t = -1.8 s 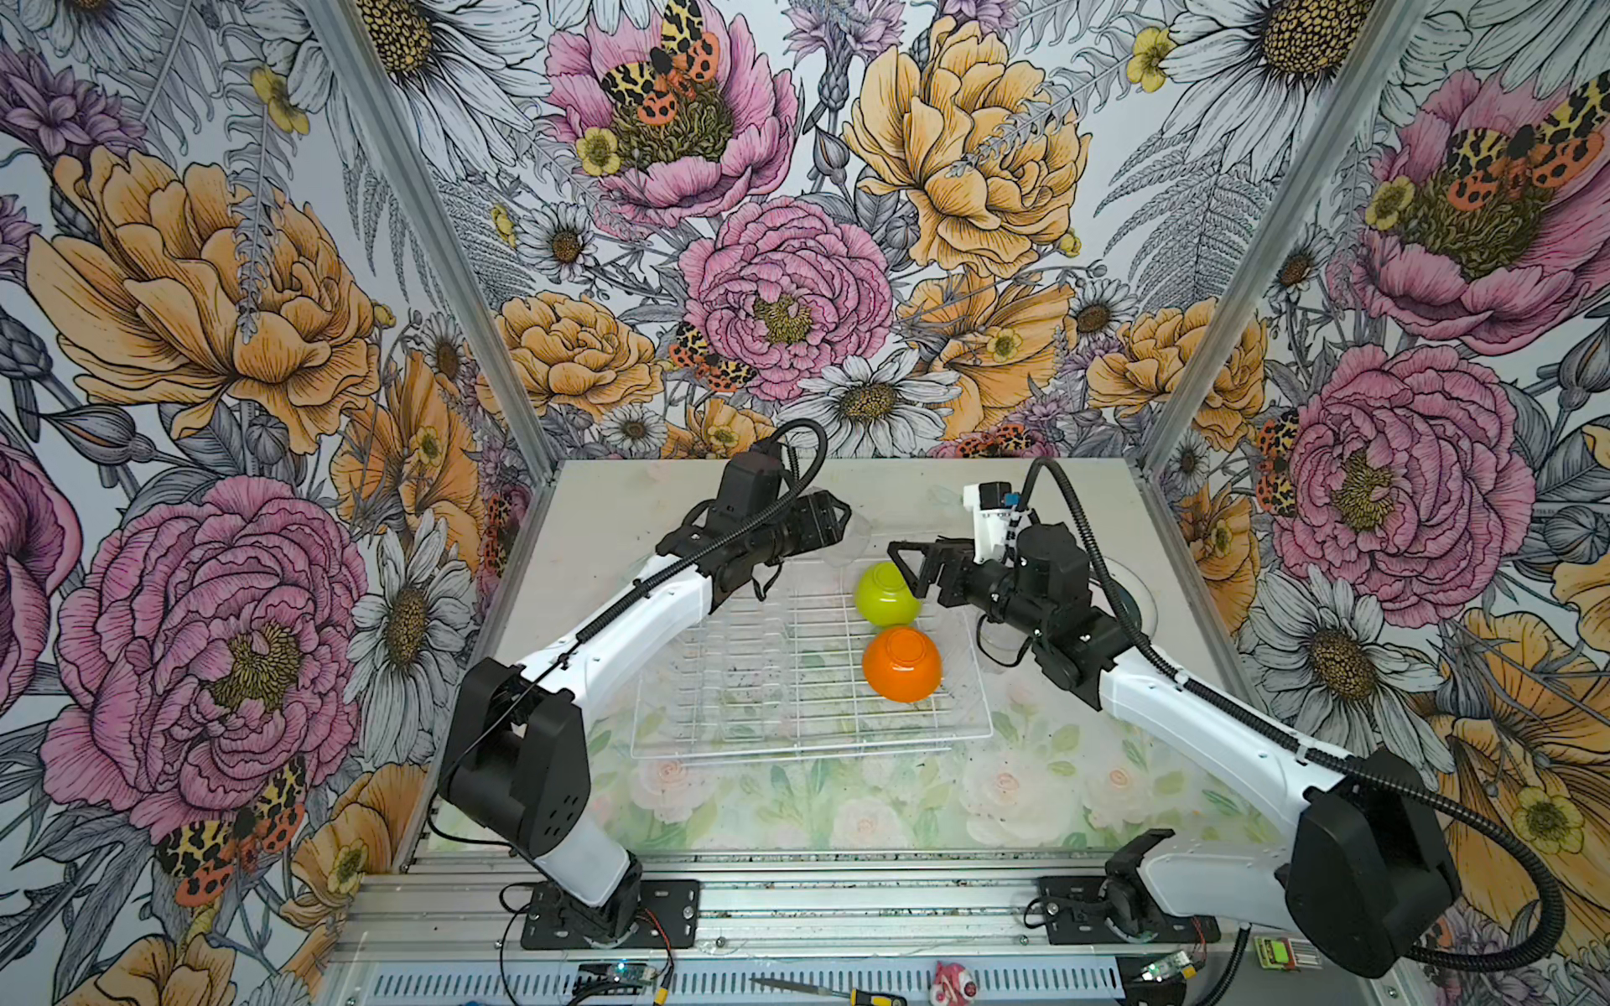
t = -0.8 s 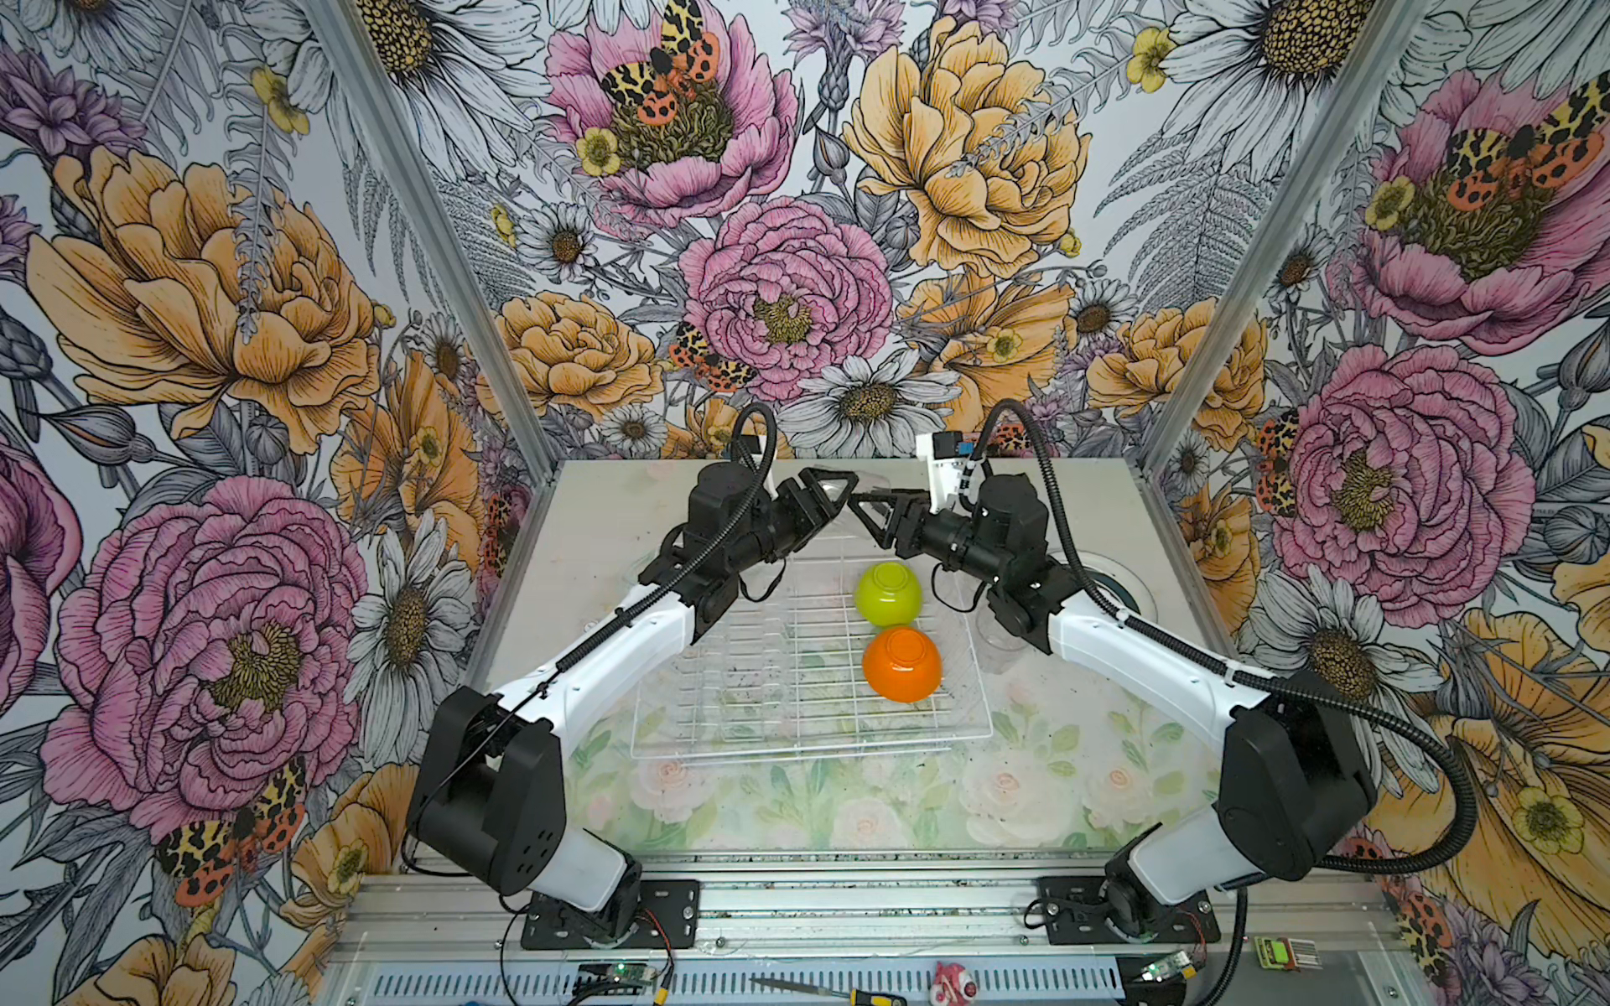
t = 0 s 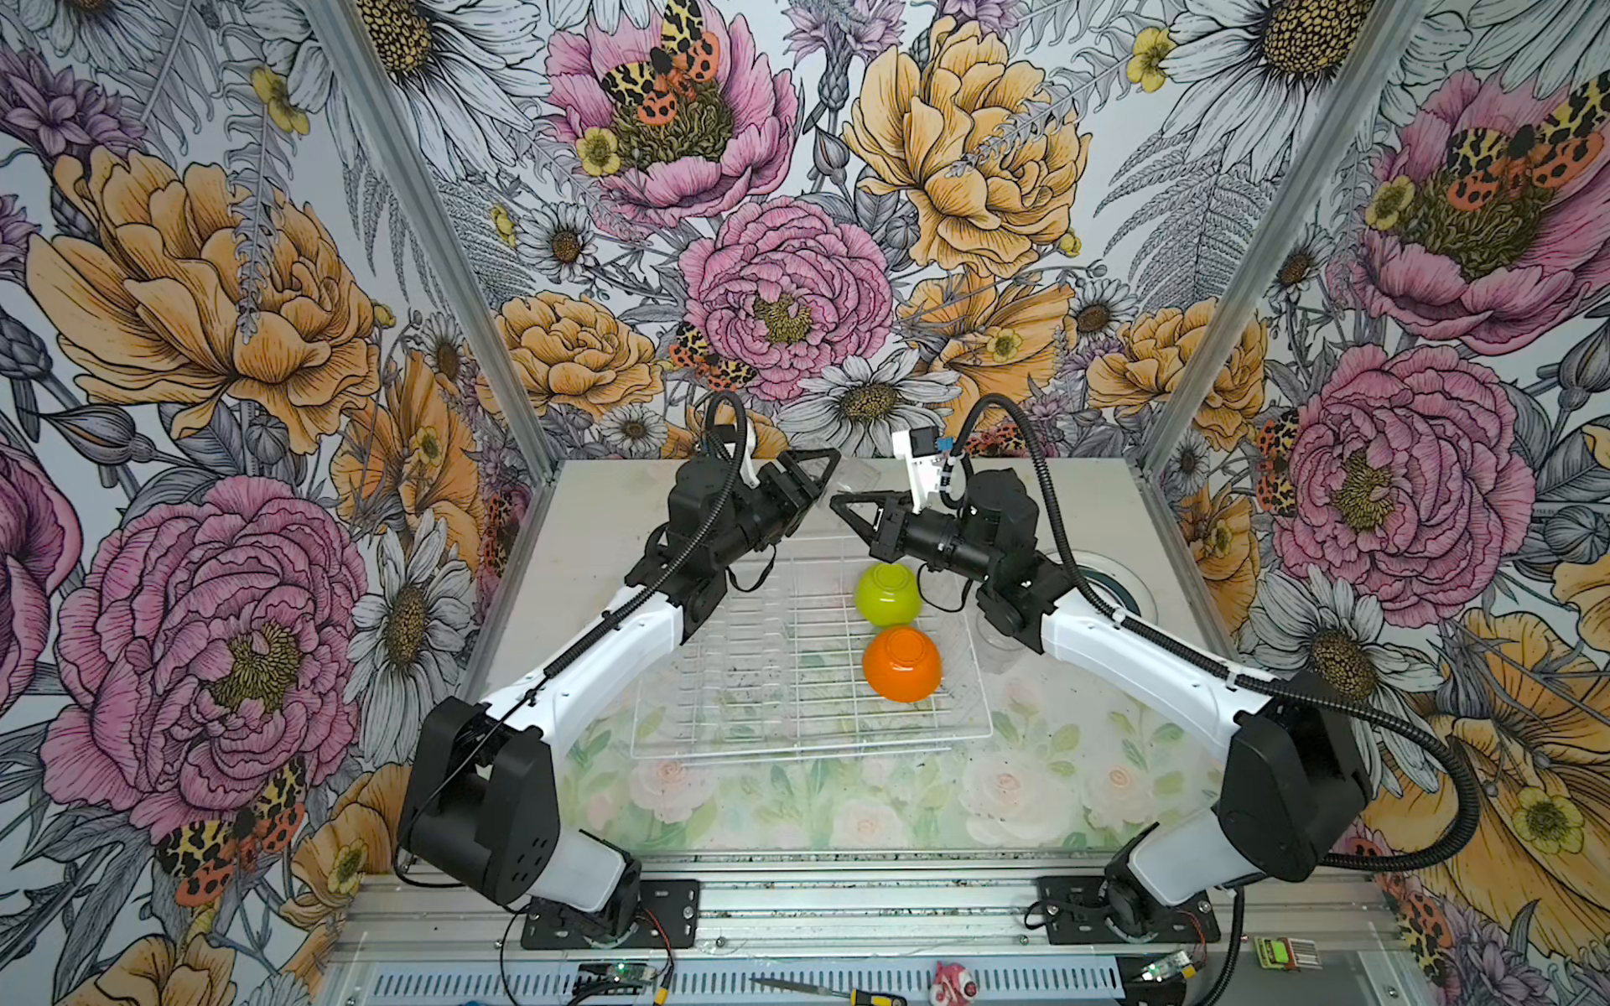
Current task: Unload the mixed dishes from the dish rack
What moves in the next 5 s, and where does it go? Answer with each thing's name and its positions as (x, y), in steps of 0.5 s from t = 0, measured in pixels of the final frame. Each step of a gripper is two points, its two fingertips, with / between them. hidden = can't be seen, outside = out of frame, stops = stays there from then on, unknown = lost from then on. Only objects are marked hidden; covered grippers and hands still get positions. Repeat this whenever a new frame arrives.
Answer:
clear plastic cup: (850, 478) (866, 479) (926, 485) (983, 492) (994, 491) (1001, 499) stops
robot's left gripper: (821, 485)/(840, 457) (817, 502)/(849, 470) (812, 501)/(845, 474) (811, 510)/(847, 483) (816, 514)/(853, 489) (815, 518)/(854, 493) (815, 519)/(854, 494) (813, 526)/(853, 502) (814, 551)/(865, 536) (851, 579)/(908, 575) (869, 614)/(929, 621)
robot's right gripper: (838, 497)/(840, 497) (859, 490)/(861, 490) (902, 501)/(904, 502) (1002, 481)/(1005, 482) (993, 497)/(996, 498) (995, 504)/(997, 504) (994, 515)/(997, 515) (971, 505)/(1005, 513) (970, 462)/(1012, 474) (994, 475)/(1038, 487) (1016, 546)/(1062, 557)

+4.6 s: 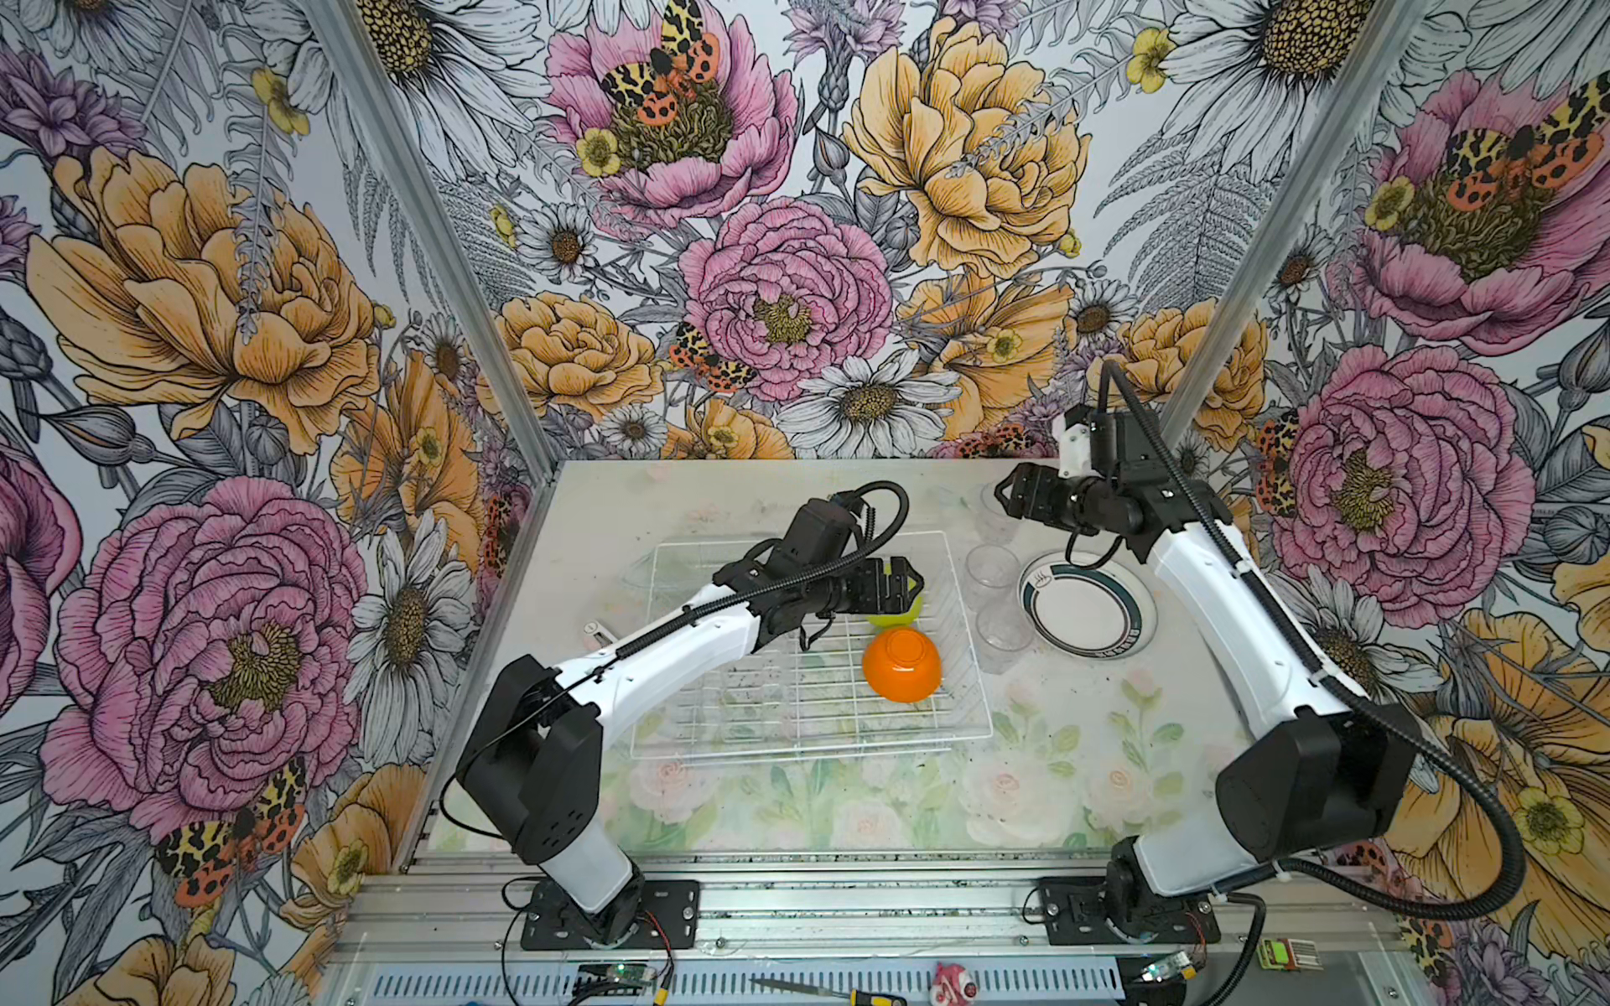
robot's left gripper: (864, 585)/(922, 584) (867, 617)/(928, 624) (848, 641)/(909, 637) (856, 663)/(908, 643) (866, 661)/(915, 637) (870, 659)/(917, 633) (876, 652)/(922, 627) (904, 636)/(946, 615) (919, 632)/(947, 614) (933, 625)/(947, 616) (945, 640)/(954, 635)
robot's right gripper: (1000, 489)/(1045, 501) (1017, 558)/(1063, 568) (1017, 574)/(1062, 585) (1010, 594)/(1054, 606) (1012, 597)/(1055, 609) stops

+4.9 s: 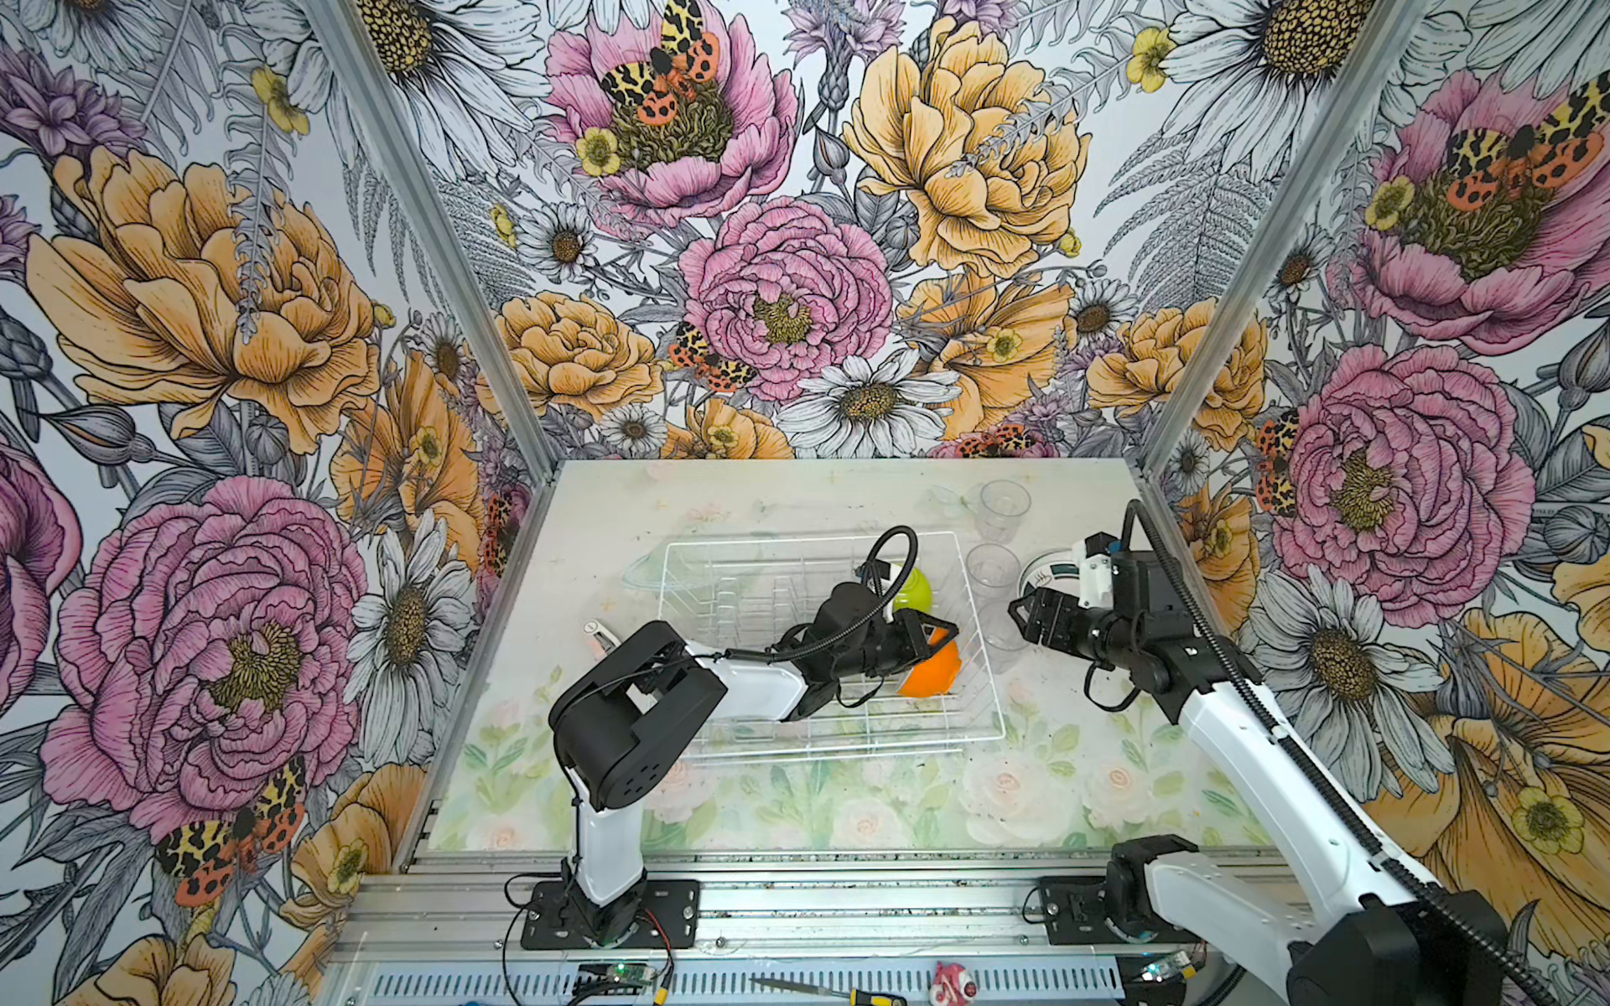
robot's left gripper: (948, 635)/(957, 630) (939, 637)/(951, 635) (905, 631)/(940, 631) (805, 592)/(865, 587) (752, 589)/(811, 579) (751, 590)/(811, 585) stops
robot's right gripper: (1013, 607)/(1056, 620) (1013, 607)/(1057, 620) (998, 612)/(1040, 621) (915, 638)/(954, 633) (874, 671)/(909, 662) (890, 675)/(907, 671) (888, 673)/(906, 668) (886, 650)/(890, 649) (892, 637)/(896, 636) (965, 578)/(969, 578) (1050, 656)/(1054, 657)

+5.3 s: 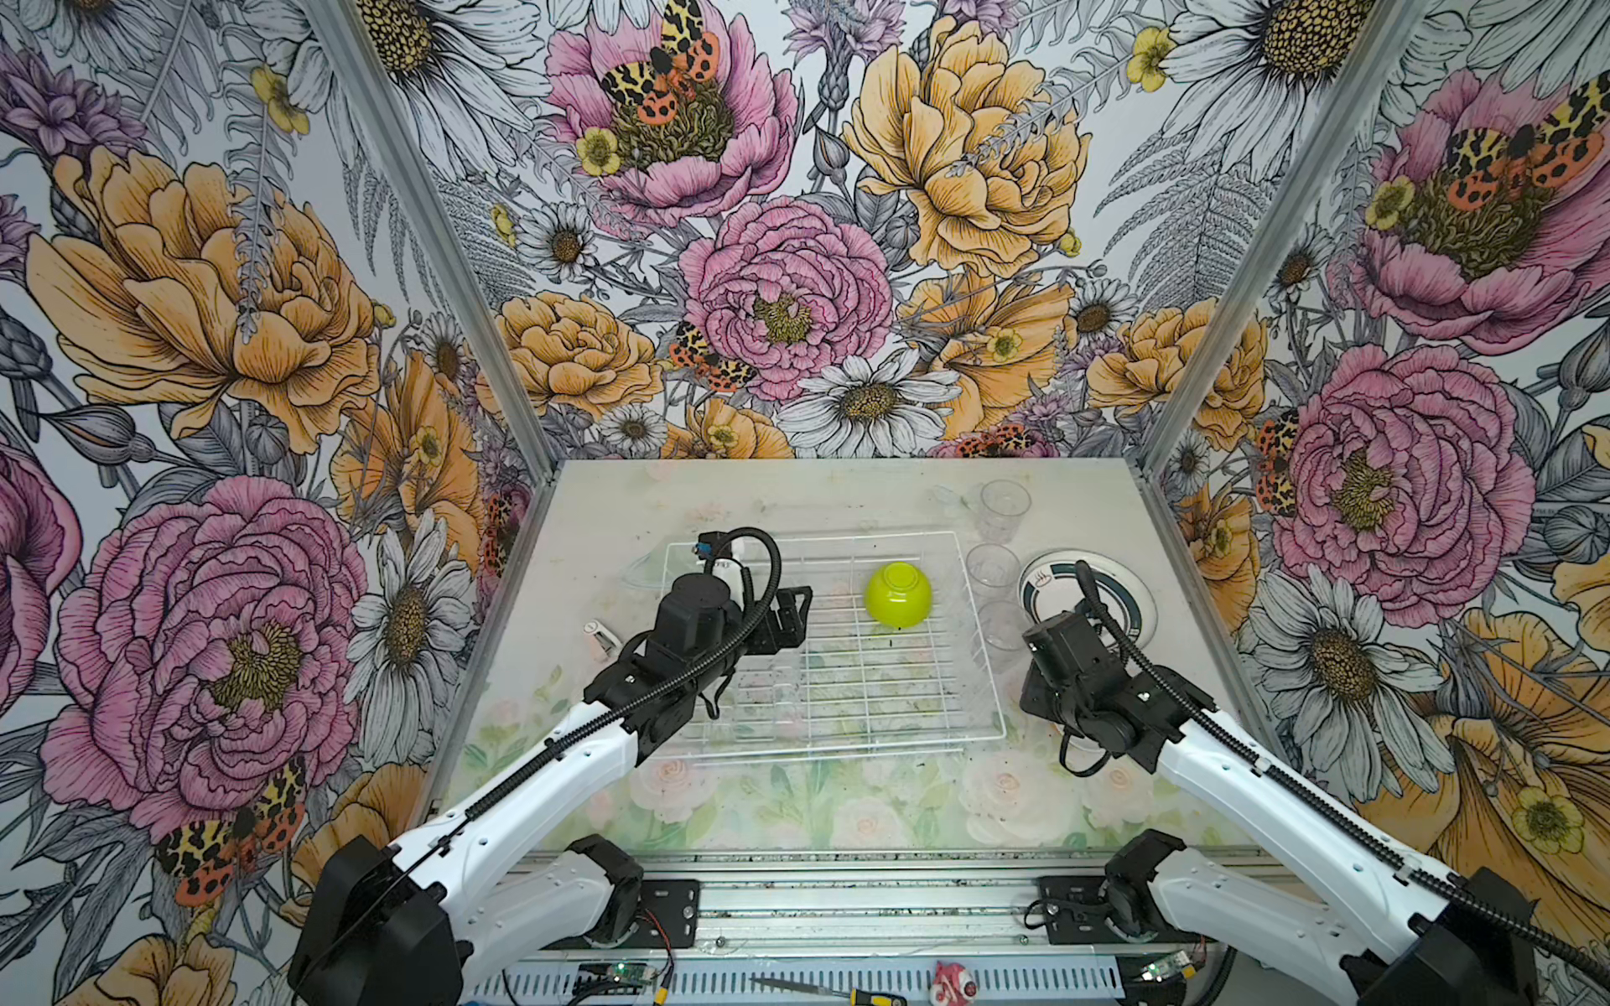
robot's left gripper: (750, 596)/(809, 592) (755, 591)/(813, 586) (765, 588)/(823, 584) (796, 585)/(851, 579) (849, 583)/(901, 573) (875, 591)/(921, 570) (869, 598)/(915, 576) (864, 598)/(913, 578) (875, 597)/(917, 574) (901, 581)/(936, 558) (923, 577)/(944, 563)
robot's right gripper: (1046, 685)/(1050, 686) (1030, 693)/(1033, 694) (1012, 677)/(1056, 692) (990, 622)/(1035, 632) (950, 599)/(990, 606) (957, 608)/(997, 617) (960, 618)/(1000, 627) stops

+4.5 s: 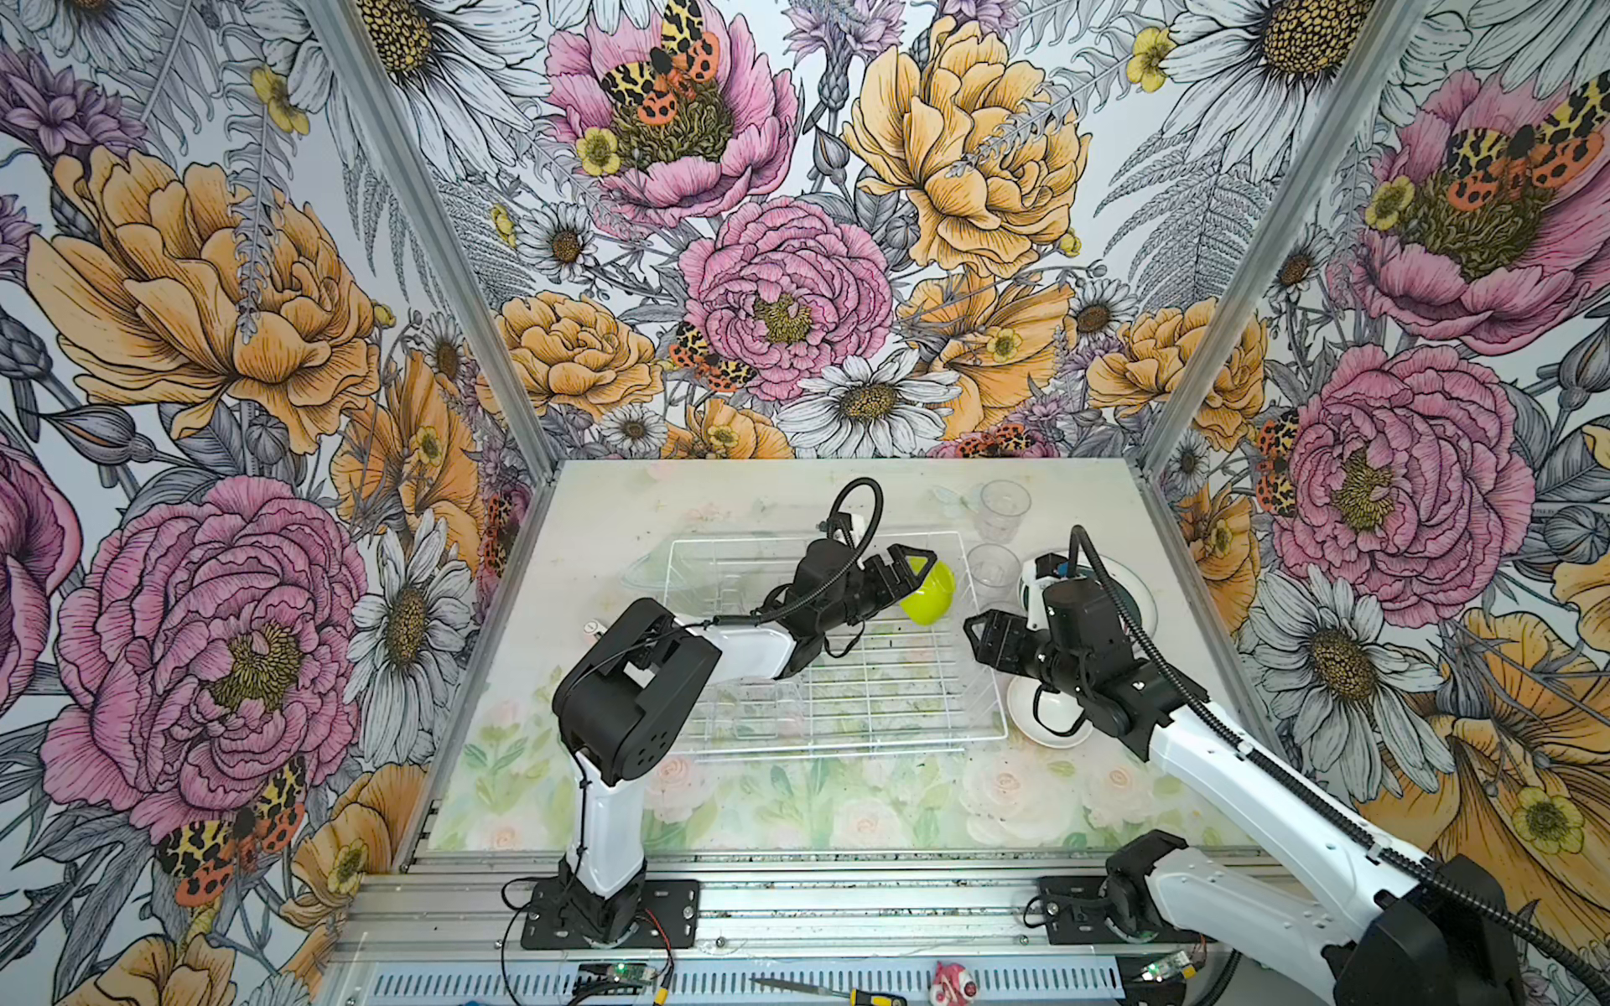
lime green bowl: (921, 591) (925, 594) (928, 598) (929, 614) (930, 646) (928, 654) (928, 656) (931, 659) (933, 654) hidden hidden
robot's left gripper: (901, 581)/(936, 558) (923, 577)/(944, 563) (942, 596)/(952, 593) (941, 596)/(943, 596) (904, 617)/(947, 620) (841, 595)/(898, 594) (807, 596)/(863, 591) (779, 595)/(835, 587) (756, 602)/(815, 596) (744, 613)/(803, 612) (721, 616)/(780, 617)
robot's right gripper: (968, 623)/(1008, 633) (971, 621)/(1011, 631) (974, 621)/(1014, 632) (973, 622)/(1012, 632) (949, 617)/(987, 626) (920, 641)/(958, 644) (893, 638)/(930, 637) (886, 666)/(911, 663) (892, 652)/(897, 652) (898, 643)/(903, 643) (953, 602)/(957, 602)

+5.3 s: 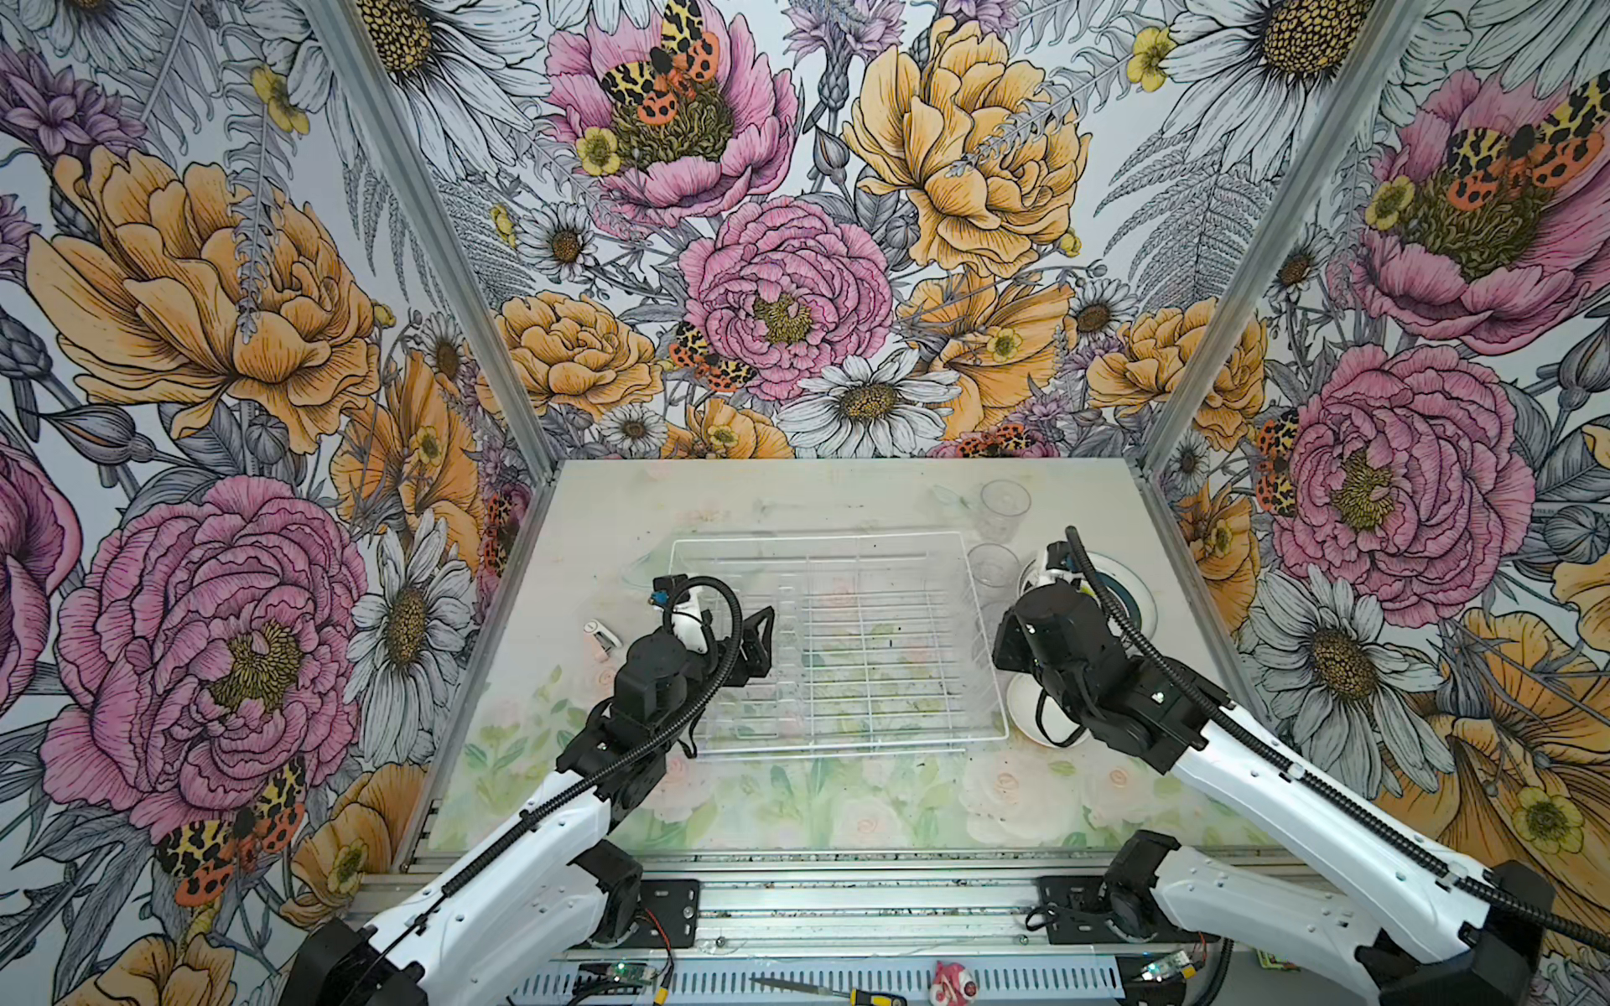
robot's left gripper: (712, 613)/(771, 612) (707, 611)/(766, 608) (693, 614)/(750, 603) (680, 607)/(737, 591) (650, 609)/(707, 586) (625, 616)/(681, 587) (602, 629)/(657, 594) (582, 634)/(637, 598) (560, 630)/(623, 601) (582, 607)/(643, 585) (588, 589)/(650, 573)
robot's right gripper: (1012, 612)/(1016, 613) (1036, 659)/(1040, 660) (1008, 686)/(1013, 688) (991, 670)/(1026, 679) (951, 640)/(982, 644) (959, 636)/(963, 636) (963, 619)/(967, 620) (965, 594)/(1005, 597) (978, 552)/(1027, 554) (1046, 543)/(1096, 552) (1123, 595)/(1173, 617)

